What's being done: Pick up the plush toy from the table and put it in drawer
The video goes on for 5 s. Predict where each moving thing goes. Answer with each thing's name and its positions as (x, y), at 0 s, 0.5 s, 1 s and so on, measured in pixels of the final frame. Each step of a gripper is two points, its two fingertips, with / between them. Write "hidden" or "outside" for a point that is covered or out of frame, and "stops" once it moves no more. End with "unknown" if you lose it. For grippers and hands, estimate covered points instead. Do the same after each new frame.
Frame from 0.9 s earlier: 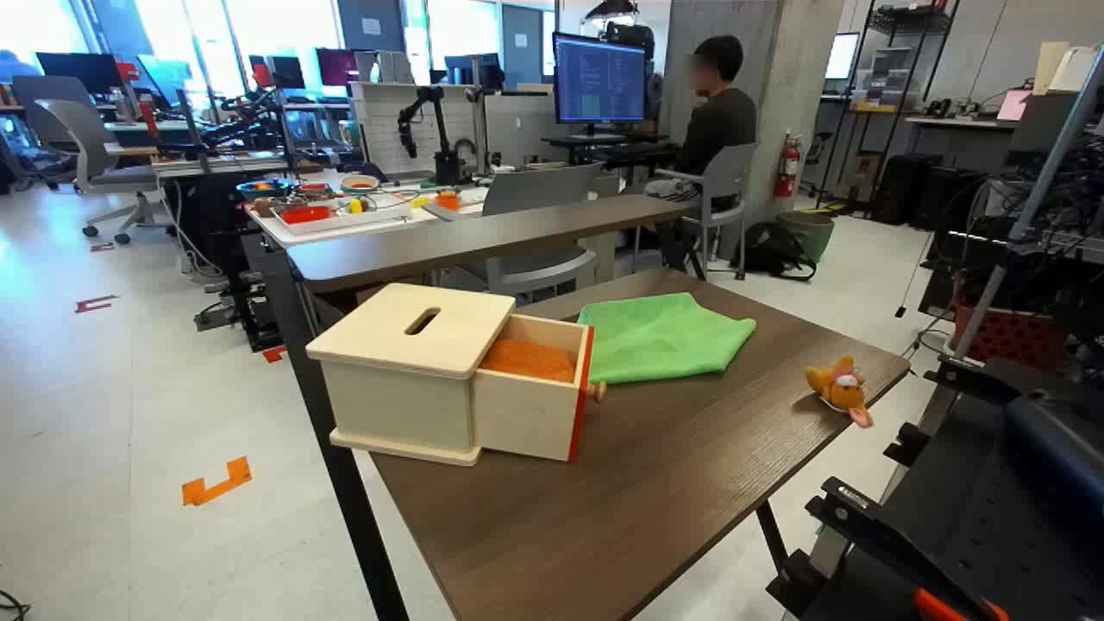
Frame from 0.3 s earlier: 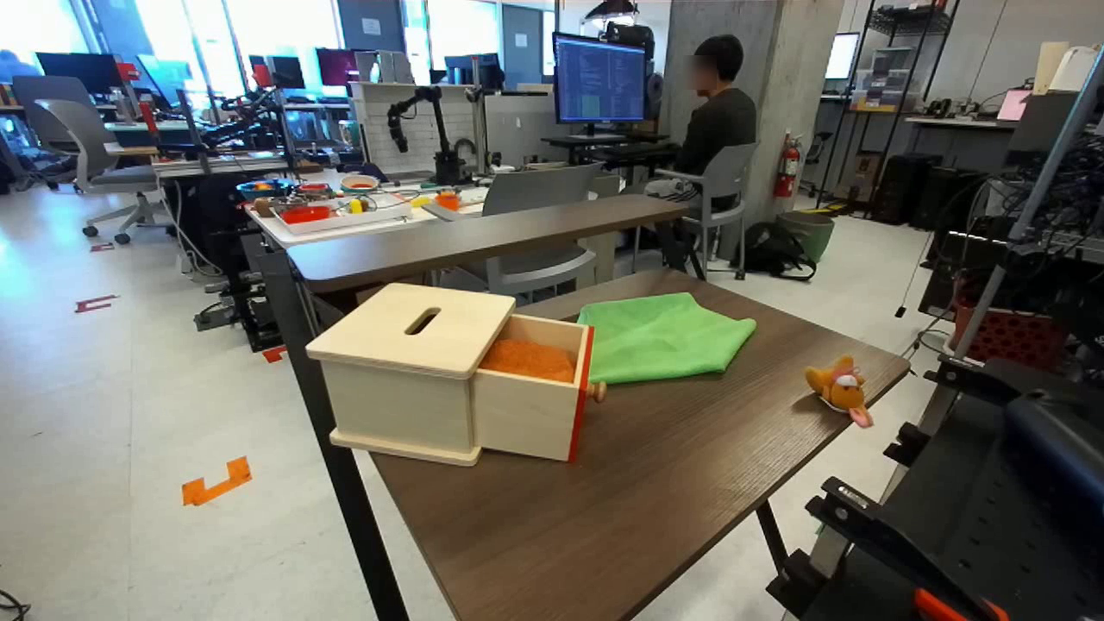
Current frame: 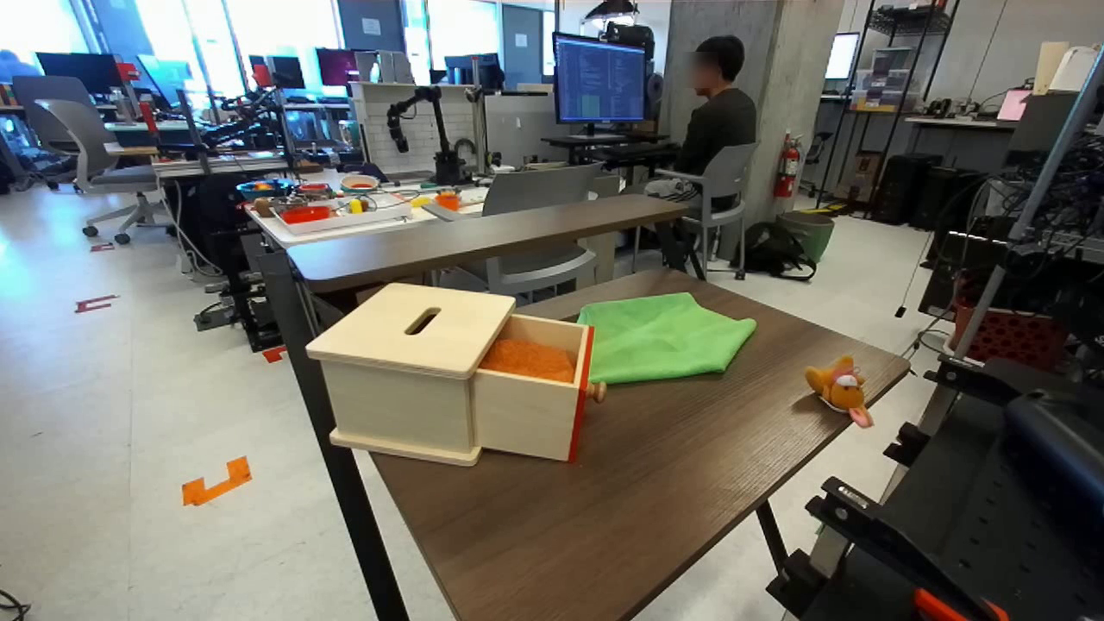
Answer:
orange plush toy: (840, 390) (840, 390) (840, 390) (840, 390) (840, 390) (841, 390) (832, 372) (789, 325) (685, 283) (575, 289) (549, 332)
black robot gripper: outside outside (878, 180)/(939, 171) (850, 324)/(909, 296) (848, 375)/(905, 343) (838, 401)/(880, 378) (826, 387)/(852, 371) (787, 339)/(806, 326) (680, 297)/(702, 288) (571, 305)/(592, 298) (540, 338)/(563, 332)

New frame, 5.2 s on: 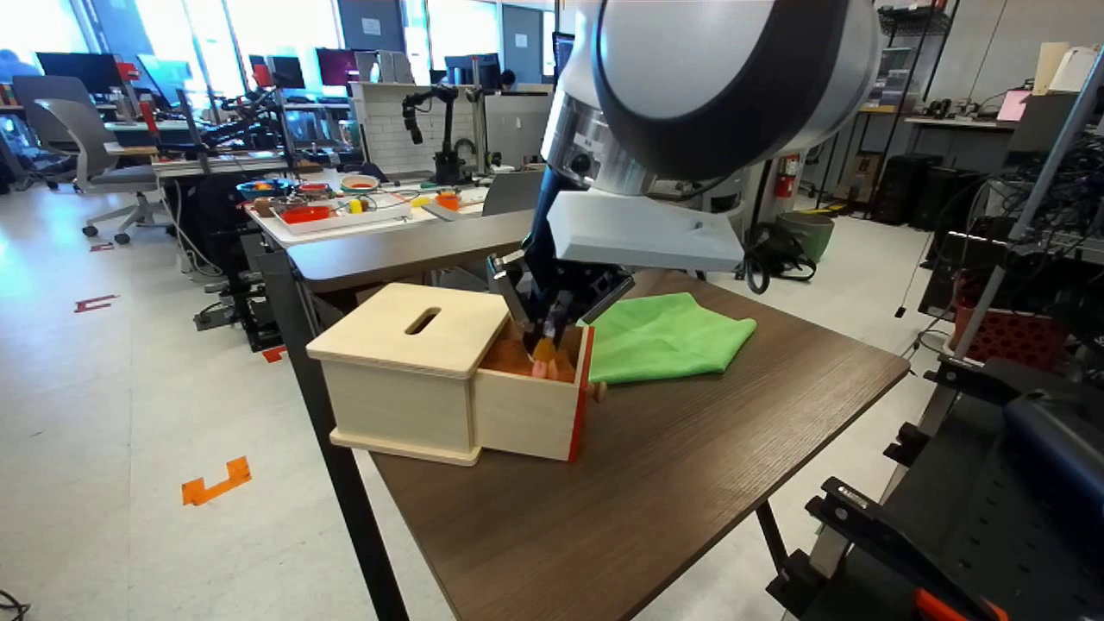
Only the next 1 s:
black robot gripper: (530, 352)/(554, 347) (523, 297)/(578, 299) (517, 242)/(602, 251)

